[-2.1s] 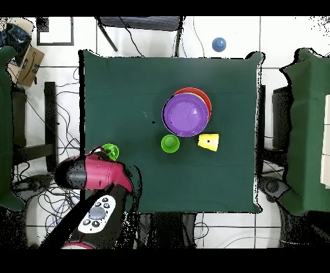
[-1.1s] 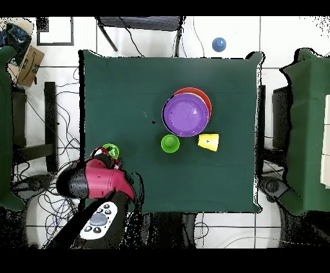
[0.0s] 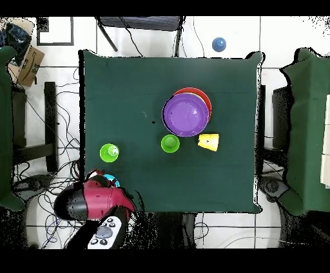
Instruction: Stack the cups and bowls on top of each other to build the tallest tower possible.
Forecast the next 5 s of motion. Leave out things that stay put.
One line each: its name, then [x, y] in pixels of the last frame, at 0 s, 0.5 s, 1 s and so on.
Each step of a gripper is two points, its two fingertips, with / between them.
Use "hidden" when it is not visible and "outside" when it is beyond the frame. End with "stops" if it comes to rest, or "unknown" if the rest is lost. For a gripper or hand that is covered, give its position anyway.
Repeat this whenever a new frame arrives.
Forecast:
gripper: [108, 170]/[116, 176] [100, 174]/[108, 180] [99, 181]/[107, 186] [103, 183]/[110, 189] [103, 185]/[110, 190] [99, 183]/[106, 188] [94, 178]/[102, 184] [90, 176]/[98, 182] [89, 173]/[97, 178] [93, 175]/[100, 181] [96, 177]/[103, 182]

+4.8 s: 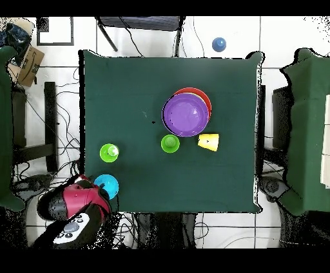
light blue cup: [106, 187] [108, 188] [109, 189] [114, 192] [114, 191] [118, 188] [122, 184] hidden [148, 124] [152, 111] [155, 94]
gripper: [95, 177]/[103, 182] [100, 178]/[107, 184] [103, 179]/[110, 185] [107, 182]/[108, 183] [107, 181]/[107, 181] [109, 176]/[109, 176] [117, 172]/[117, 172] [126, 149]/[126, 149] [145, 118]/[145, 118] [155, 94]/[155, 94] [155, 80]/[155, 80]

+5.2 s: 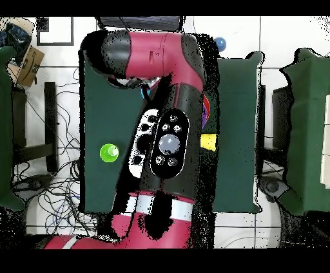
light blue cup: [155, 89] [162, 82] [175, 75] [180, 70] [184, 69] [188, 70] [188, 72] [187, 77] [186, 80] stops
gripper: [156, 76]/[156, 76] [162, 67]/[162, 67] [173, 60]/[173, 60] [178, 54]/[178, 54] [181, 53]/[181, 53] [184, 54]/[184, 54] [184, 57]/[184, 57] [182, 64]/[182, 64] [182, 70]/[182, 70] [183, 73]/[183, 73] [185, 68]/[185, 68]

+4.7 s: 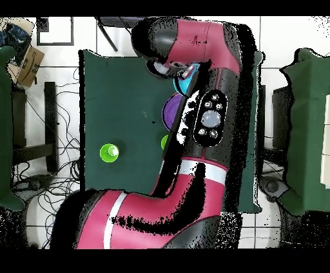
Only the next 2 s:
light blue cup: [187, 81] [188, 79] [187, 86] [187, 95] [187, 96]
gripper: [184, 72]/[184, 72] [185, 67]/[185, 67] [184, 75]/[184, 75] [183, 86]/[183, 86] [183, 87]/[183, 87]

